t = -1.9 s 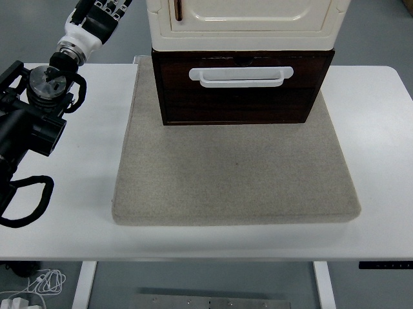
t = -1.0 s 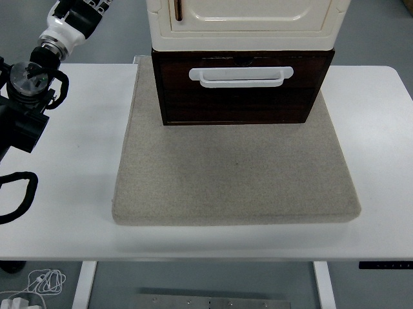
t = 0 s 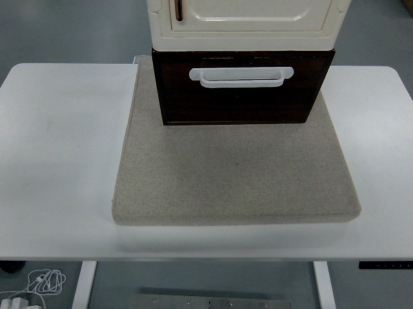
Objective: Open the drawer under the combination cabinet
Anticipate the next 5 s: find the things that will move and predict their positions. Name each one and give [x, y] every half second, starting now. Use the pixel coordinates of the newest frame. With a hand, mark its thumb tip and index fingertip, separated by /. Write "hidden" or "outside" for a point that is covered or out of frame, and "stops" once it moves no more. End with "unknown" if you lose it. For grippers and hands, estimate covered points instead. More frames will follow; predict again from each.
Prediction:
black and white robot hand: outside outside outside outside outside [194, 80]/[246, 16] [197, 91]/[240, 39] [204, 97]/[243, 53] [212, 104]/[249, 64] [224, 108]/[257, 68] [231, 108]/[263, 68]

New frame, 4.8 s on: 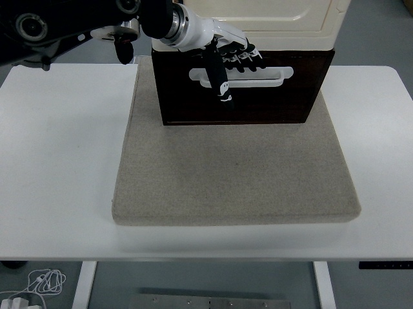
black and white robot hand: [231, 108]/[263, 68] [232, 108]/[263, 68] [233, 109]/[263, 69] [237, 112]/[266, 72] [238, 111]/[265, 70] [242, 114]/[269, 74] [242, 116]/[268, 75] [241, 117]/[267, 78] [241, 120]/[268, 81] [241, 123]/[271, 84] [244, 127]/[276, 89]

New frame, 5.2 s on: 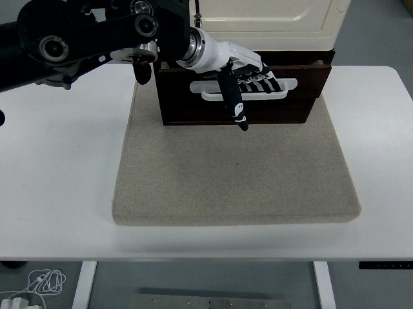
dark wooden drawer with white handle: [245, 80] [245, 81] [245, 82] [245, 82] [246, 84] [246, 85] [246, 86] [247, 87] [247, 89] stops
black and white robot hand: [245, 129]/[279, 91] [245, 133]/[280, 94] [242, 134]/[278, 95] [239, 135]/[274, 96] [240, 137]/[277, 98] [239, 138]/[278, 99] [238, 139]/[277, 101] [237, 142]/[278, 104] [236, 145]/[279, 108] [234, 149]/[279, 113] [236, 151]/[282, 115]

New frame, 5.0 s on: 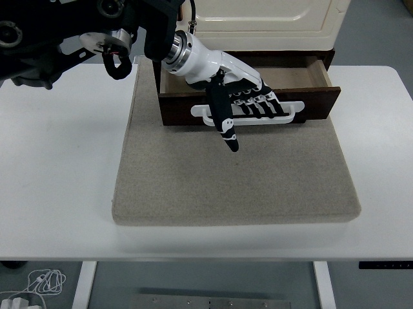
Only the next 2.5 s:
black and white robot hand: [236, 151]/[282, 115] [242, 146]/[290, 109] [287, 52]/[326, 7] outside outside outside

